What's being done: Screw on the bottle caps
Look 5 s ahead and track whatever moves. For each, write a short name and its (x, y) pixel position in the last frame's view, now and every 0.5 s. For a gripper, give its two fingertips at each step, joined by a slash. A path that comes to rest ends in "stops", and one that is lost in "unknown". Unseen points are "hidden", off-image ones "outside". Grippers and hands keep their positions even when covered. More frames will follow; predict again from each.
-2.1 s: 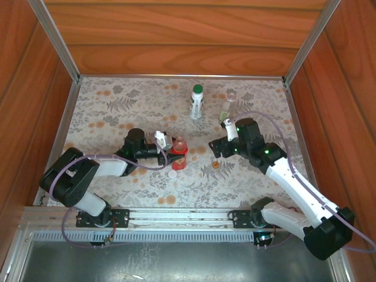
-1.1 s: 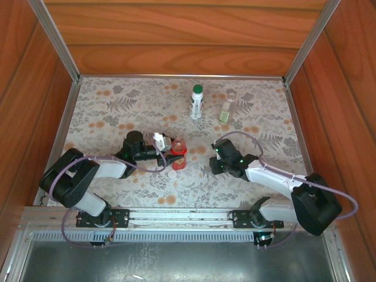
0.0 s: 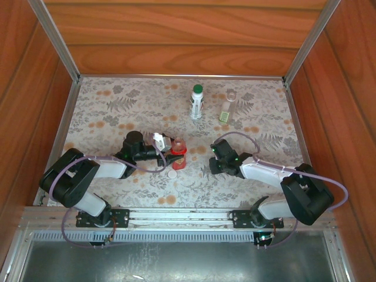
robot's right gripper: (212, 164)/(218, 163) (210, 159)/(216, 157) (202, 145)/(208, 143) (189, 136)/(195, 132) (177, 139)/(182, 134) (175, 141)/(181, 136) (175, 142)/(180, 137) (176, 142)/(181, 137) (176, 142)/(181, 137) (175, 143)/(181, 138) (173, 147)/(186, 136)

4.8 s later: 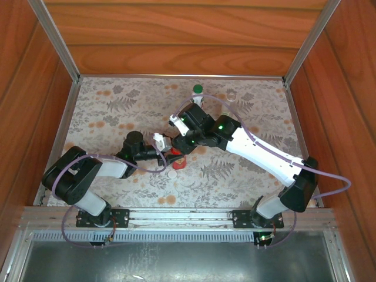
robot's right gripper: (174, 146)/(184, 137) (175, 141)/(184, 134) (179, 137)/(184, 135) (180, 139)/(184, 137) (180, 139)/(183, 138) (180, 139)/(182, 138) (181, 147)/(184, 146) (184, 140)/(189, 139) (180, 139)/(182, 139) (184, 147)/(191, 144) (181, 148)/(184, 133)

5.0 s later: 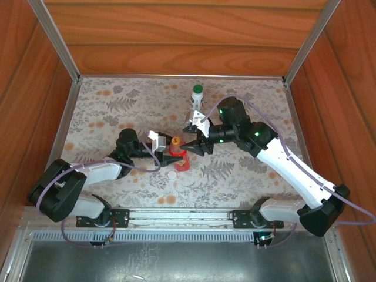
orange bottle cap: (176, 140) (175, 144) (175, 143) (175, 143) (174, 144) (173, 144) (172, 143) (172, 136) (173, 128) (182, 142) (182, 135)
red-labelled bottle: (179, 155) (179, 160) (179, 160) (179, 160) (179, 161) (179, 161) (179, 160) (179, 154) (173, 145) (177, 158) (178, 152)
robot's left gripper: (183, 143)/(183, 158) (184, 148)/(182, 163) (183, 149)/(182, 163) (183, 148)/(181, 163) (182, 149)/(181, 164) (182, 149)/(181, 163) (182, 148)/(181, 163) (180, 141)/(182, 155) (175, 130)/(181, 142) (183, 145)/(183, 159) (183, 151)/(181, 165)
robot's right gripper: (181, 148)/(184, 133) (175, 147)/(175, 137) (172, 146)/(172, 139) (174, 147)/(174, 138) (174, 148)/(173, 141) (174, 149)/(173, 141) (170, 149)/(169, 142) (170, 141)/(170, 135) (173, 125)/(178, 122) (180, 144)/(184, 130) (177, 151)/(177, 142)

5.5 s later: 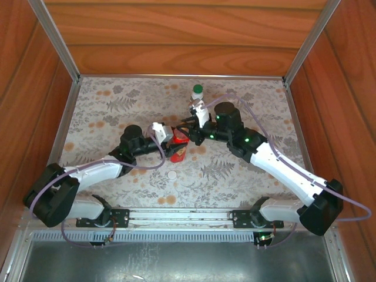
orange bottle cap: (182, 129) hidden (180, 141) (180, 142) (180, 143) (180, 143) (180, 130) (180, 127) (181, 137) (182, 139) (183, 129)
red-labelled bottle: (179, 145) (177, 143) (178, 157) (178, 159) (178, 160) (178, 160) (178, 149) (178, 145) (179, 154) (179, 157) (180, 148)
robot's left gripper: (182, 130)/(187, 143) (181, 129)/(186, 142) (184, 145)/(182, 160) (185, 149)/(181, 164) (185, 149)/(182, 164) (185, 149)/(182, 164) (184, 136)/(186, 150) (180, 125)/(187, 137) (184, 141)/(184, 155) (185, 145)/(183, 159) (184, 137)/(185, 150)
robot's right gripper: (178, 128)/(181, 124) (177, 128)/(186, 121) (178, 153)/(181, 136) (175, 151)/(176, 142) (175, 148)/(176, 138) (175, 146)/(176, 140) (176, 131)/(179, 126) (179, 118)/(184, 116) (185, 134)/(192, 120) (180, 142)/(182, 134) (180, 132)/(182, 127)

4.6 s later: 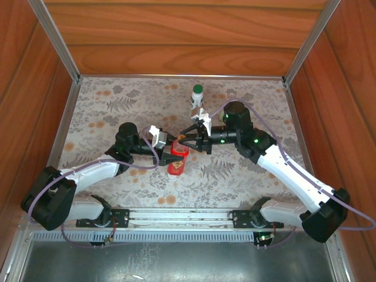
orange bottle cap: (182, 139) (183, 126) (184, 129) (186, 131) (186, 135) (186, 131) (185, 127) (184, 127) (184, 124) hidden hidden
red-labelled bottle: (179, 157) (180, 146) (180, 147) (181, 148) (181, 152) (182, 149) (181, 145) (180, 143) (178, 135) (167, 113) (163, 106)
robot's left gripper: (185, 145)/(183, 159) (183, 133)/(186, 145) (180, 126)/(186, 136) (186, 137)/(188, 150) (187, 140)/(187, 153) (185, 135)/(187, 147) (183, 131)/(187, 143) (183, 131)/(187, 143) (164, 127)/(176, 145) (151, 131)/(166, 147) (150, 131)/(165, 146)
robot's right gripper: (180, 141)/(181, 135) (180, 127)/(183, 123) (181, 119)/(186, 117) (184, 132)/(190, 125) (182, 136)/(185, 131) (181, 130)/(185, 126) (183, 127)/(193, 120) (179, 127)/(184, 123) (178, 119)/(184, 116) (161, 92)/(166, 90) (158, 92)/(166, 87)

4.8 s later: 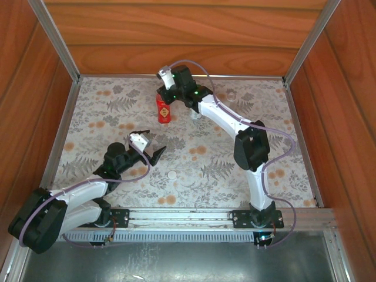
clear bottle with pale green label: (227, 108) (227, 108) (227, 108) (227, 108) (227, 108) (225, 109) hidden (215, 148) (218, 132) (222, 109) (220, 97)
robot's left gripper: (150, 131)/(165, 146) (159, 126)/(173, 142) (184, 129)/(194, 147) (183, 132)/(193, 150) (183, 132)/(193, 150) (183, 132)/(193, 150) (187, 125)/(197, 144) (190, 122)/(201, 140) (194, 131)/(200, 152) (195, 132)/(200, 153) (193, 134)/(198, 155)
robot's right gripper: (159, 91)/(164, 88) (160, 97)/(174, 86) (204, 91)/(225, 86) (224, 99)/(241, 99) (222, 99)/(237, 99) (221, 100)/(232, 100) (202, 116)/(211, 113) (197, 129)/(205, 126) (208, 129)/(225, 127) (217, 130)/(234, 132) (216, 99)/(232, 104)

